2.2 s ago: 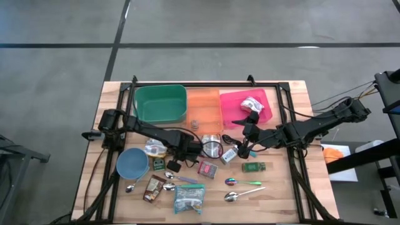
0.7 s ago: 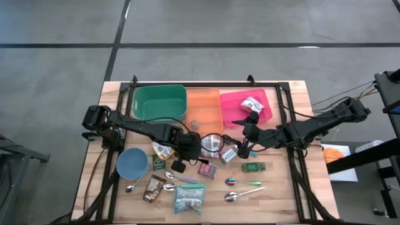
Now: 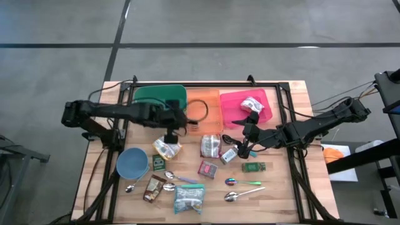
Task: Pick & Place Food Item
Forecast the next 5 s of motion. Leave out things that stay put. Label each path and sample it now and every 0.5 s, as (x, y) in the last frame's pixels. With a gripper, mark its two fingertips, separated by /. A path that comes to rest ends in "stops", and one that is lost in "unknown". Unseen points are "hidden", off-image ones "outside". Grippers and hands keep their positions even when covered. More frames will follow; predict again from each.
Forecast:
black spoon: (179, 122) (166, 106) (162, 109) (163, 113) (164, 116) (163, 118) stops
robot's left gripper: (181, 121)/(181, 121) (168, 105)/(168, 105) (165, 109)/(165, 109) (165, 113)/(165, 113) (166, 117)/(166, 117) (166, 119)/(166, 119) (165, 118)/(166, 120) (163, 114)/(165, 121) (163, 111)/(166, 119) (166, 110)/(167, 119) (170, 125)/(171, 135)

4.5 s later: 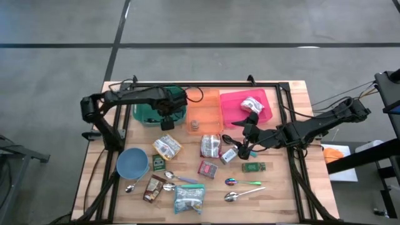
yellow and white snack packet: (167, 147) hidden hidden (167, 147) (166, 146) (165, 144) (164, 143) (169, 149) (179, 155) (189, 158) (197, 159)
robot's left gripper: (166, 110)/(167, 119) (170, 125)/(171, 135) (176, 150)/(176, 161) (175, 153)/(176, 163) (171, 149)/(172, 159) (170, 150)/(171, 157) (171, 154)/(171, 155) (174, 158)/(174, 158) (181, 160)/(181, 160) (190, 169)/(190, 169) (194, 164)/(194, 164)
robot's right gripper: (226, 138)/(231, 124) (226, 138)/(231, 124) (226, 140)/(230, 127) (226, 141)/(230, 128) (226, 141)/(230, 128) (226, 142)/(230, 128) (226, 142)/(230, 128) (226, 143)/(230, 129) (227, 152)/(228, 137) (226, 158)/(224, 141) (214, 168)/(210, 152)

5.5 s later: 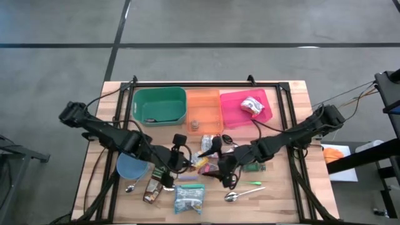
yellow and white snack packet: (197, 162) (196, 169) (196, 172) (196, 172) (196, 169) (198, 153) (211, 129) (228, 111) (244, 92) (249, 101) (252, 108)
robot's left gripper: (193, 164)/(193, 164) (194, 169)/(194, 169) (194, 171)/(194, 171) (194, 170)/(194, 171) (194, 164)/(190, 174) (178, 142)/(179, 156) (168, 135)/(171, 148) stops
robot's right gripper: (202, 174)/(198, 158) (200, 182)/(193, 166) (197, 176)/(195, 171) (197, 176)/(195, 171) (197, 176)/(195, 172) (196, 154)/(196, 150) (212, 131)/(213, 128) (232, 109)/(234, 106) (241, 97)/(243, 94) (248, 95)/(250, 92) (249, 103)/(250, 100)

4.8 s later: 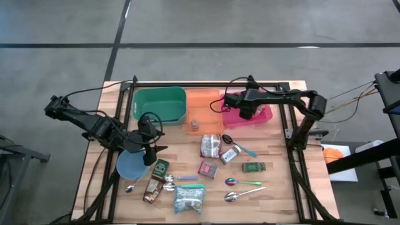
robot's right gripper: (250, 99)/(251, 96) (248, 105)/(248, 101) (246, 108)/(248, 103) (245, 109)/(247, 104) (244, 113)/(248, 104) (245, 114)/(250, 103) (241, 118)/(247, 108) (241, 146)/(243, 134) (244, 166)/(245, 154) (240, 177)/(241, 164) (238, 188)/(238, 175)

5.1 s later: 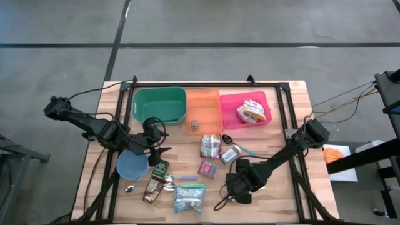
iridescent rainbow spoon: (242, 182) (242, 182) (242, 182) (240, 180) (236, 174) (225, 157) (213, 141) (208, 136) (208, 138) (206, 139) (204, 140)
robot's left gripper: (169, 135)/(172, 148) (169, 136)/(172, 148) (169, 136)/(172, 148) (169, 136)/(172, 148) (169, 135)/(172, 147) (171, 126)/(174, 139) (170, 116)/(175, 128) (182, 118)/(185, 131) (189, 124)/(190, 138) (198, 131)/(197, 145) (199, 138)/(197, 147)
robot's right gripper: (238, 189)/(238, 176) (239, 187)/(239, 174) (238, 185)/(238, 176) (237, 180)/(237, 179) (232, 175)/(232, 175) (219, 158)/(219, 158) (205, 139)/(205, 139) (198, 138)/(198, 138) (197, 137)/(197, 137) (193, 139)/(193, 139) (193, 142)/(193, 142)

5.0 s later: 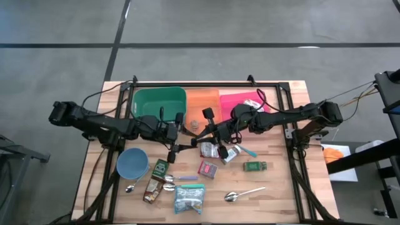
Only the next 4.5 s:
iridescent rainbow spoon: (204, 140) (203, 140) (202, 140) (191, 137) (167, 121) (157, 105) (154, 101) (156, 104) (158, 107) (159, 108)
robot's left gripper: (199, 138)/(197, 147) (198, 143)/(198, 143) (198, 143)/(198, 143) (192, 137)/(192, 137) (170, 117)/(170, 117) (155, 104)/(155, 104) (155, 108)/(155, 108) (156, 114)/(156, 114) stops
robot's right gripper: (193, 142)/(193, 142) (193, 143)/(193, 142) (192, 141)/(190, 134) (191, 139)/(189, 125) (193, 134)/(194, 121) (198, 138)/(198, 126) stops

